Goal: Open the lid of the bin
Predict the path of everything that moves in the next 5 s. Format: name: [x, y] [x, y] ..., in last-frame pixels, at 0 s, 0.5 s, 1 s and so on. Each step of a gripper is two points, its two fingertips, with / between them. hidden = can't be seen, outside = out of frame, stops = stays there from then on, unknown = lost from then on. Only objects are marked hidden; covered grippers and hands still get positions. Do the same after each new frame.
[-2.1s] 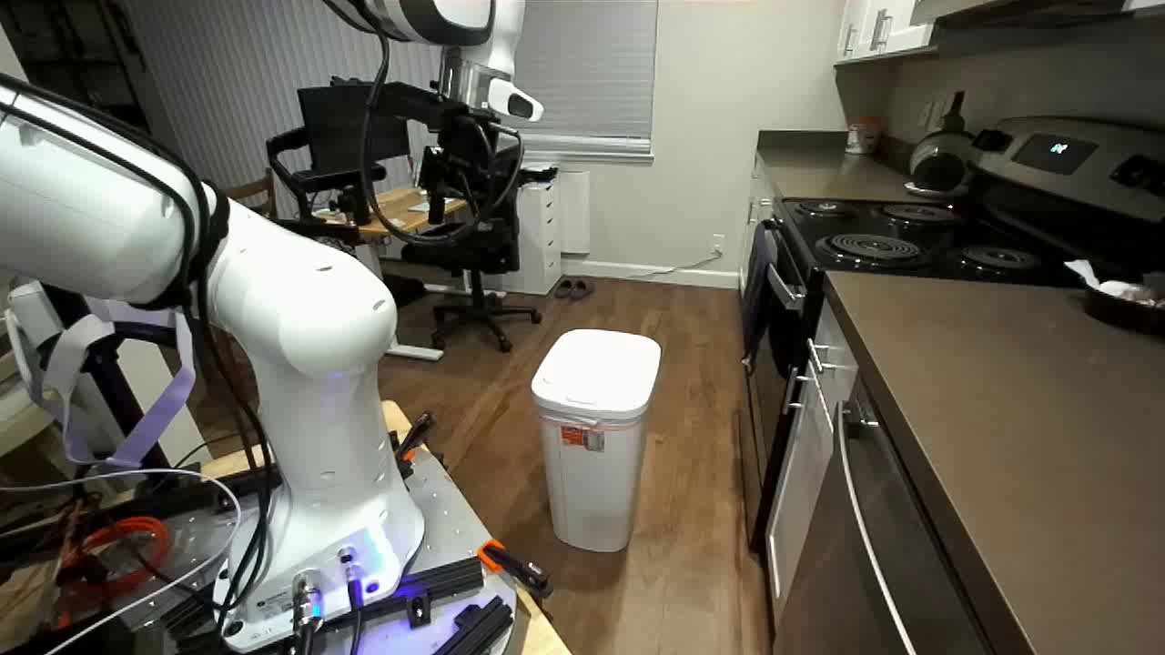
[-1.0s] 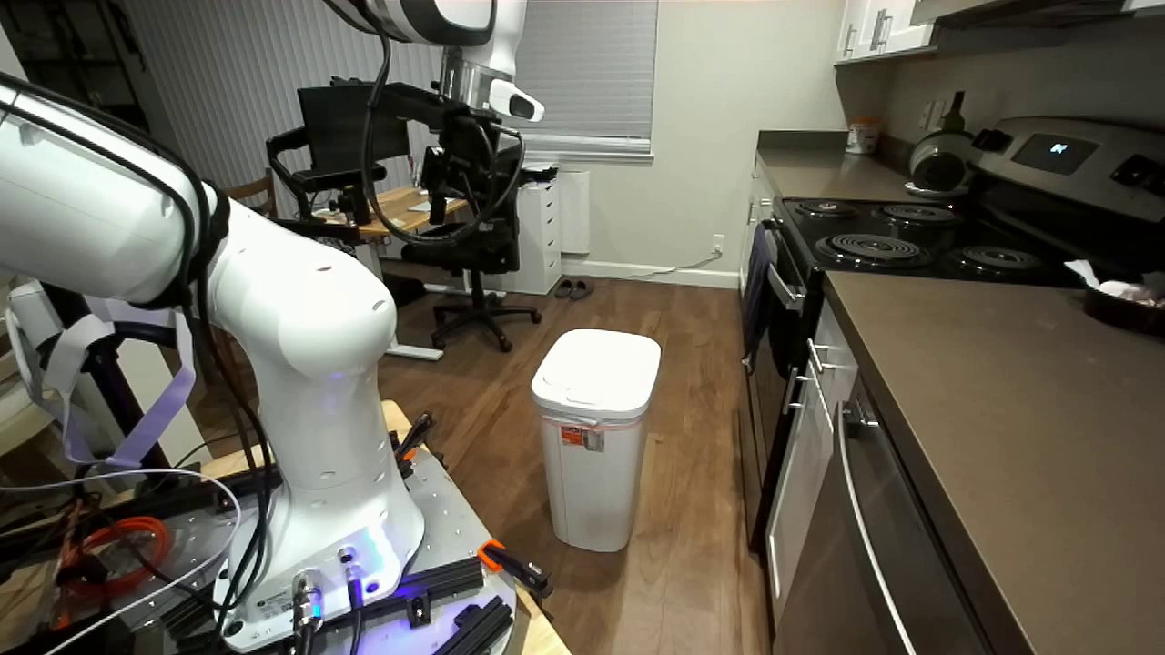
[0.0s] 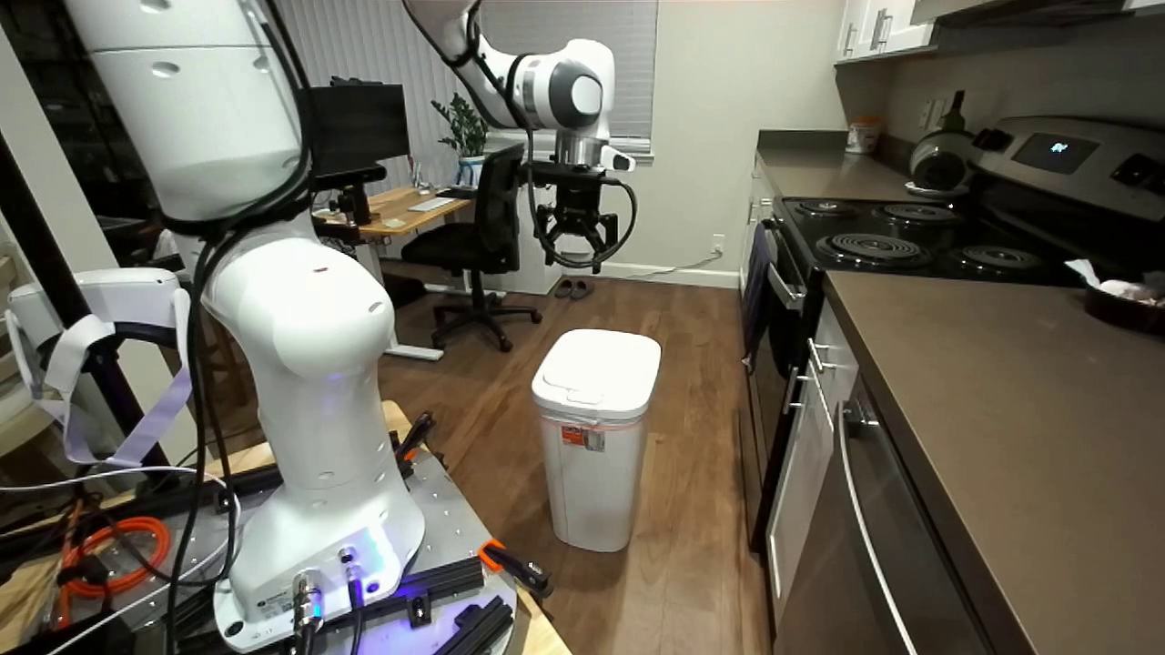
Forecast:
gripper: [594, 274]/[552, 266] [625, 296]/[587, 290] [630, 313]/[594, 307] [627, 317]/[591, 310] [609, 340]/[575, 333] [571, 380]/[546, 374] [574, 394]/[565, 392] [605, 383]/[604, 383] [620, 371]/[619, 371] [605, 358]/[604, 357] [596, 357]/[595, 357]

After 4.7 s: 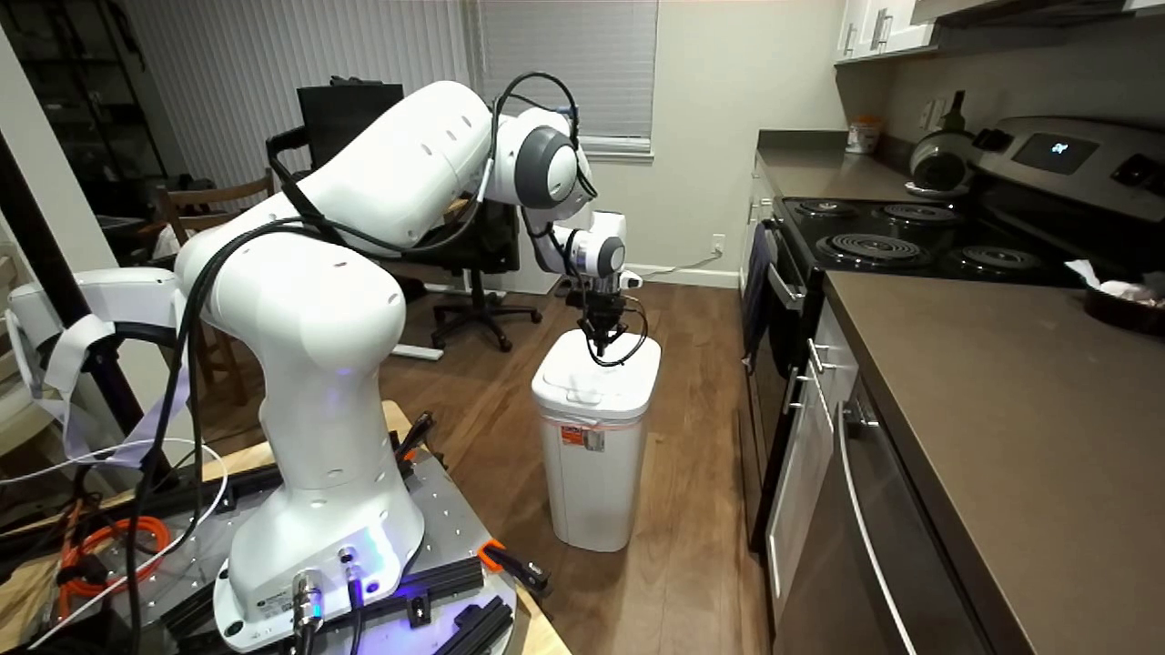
gripper: [602, 356]/[601, 356] [594, 359]/[593, 358] [587, 370]/[585, 369] [577, 384]/[576, 384] [575, 389]/[574, 389] [581, 392]/[580, 392] [588, 390]/[586, 390] stops

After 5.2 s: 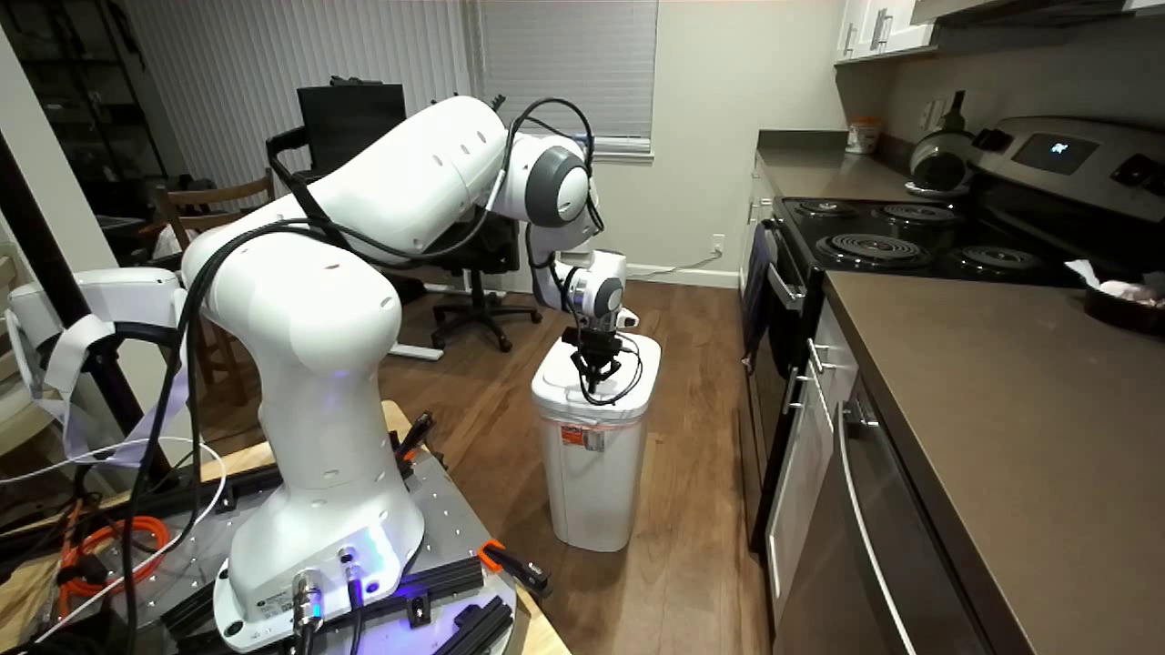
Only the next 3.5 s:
white bin lid: [599, 364] [599, 364] [599, 363] [601, 351] [609, 314] [612, 304] stops
gripper: [593, 392]/[592, 392] [588, 392]/[587, 392] [583, 394]/[582, 394] [579, 395]/[579, 395] [574, 401]/[573, 401] [570, 393]/[569, 392] [558, 374]/[557, 373] [552, 368]/[548, 367]

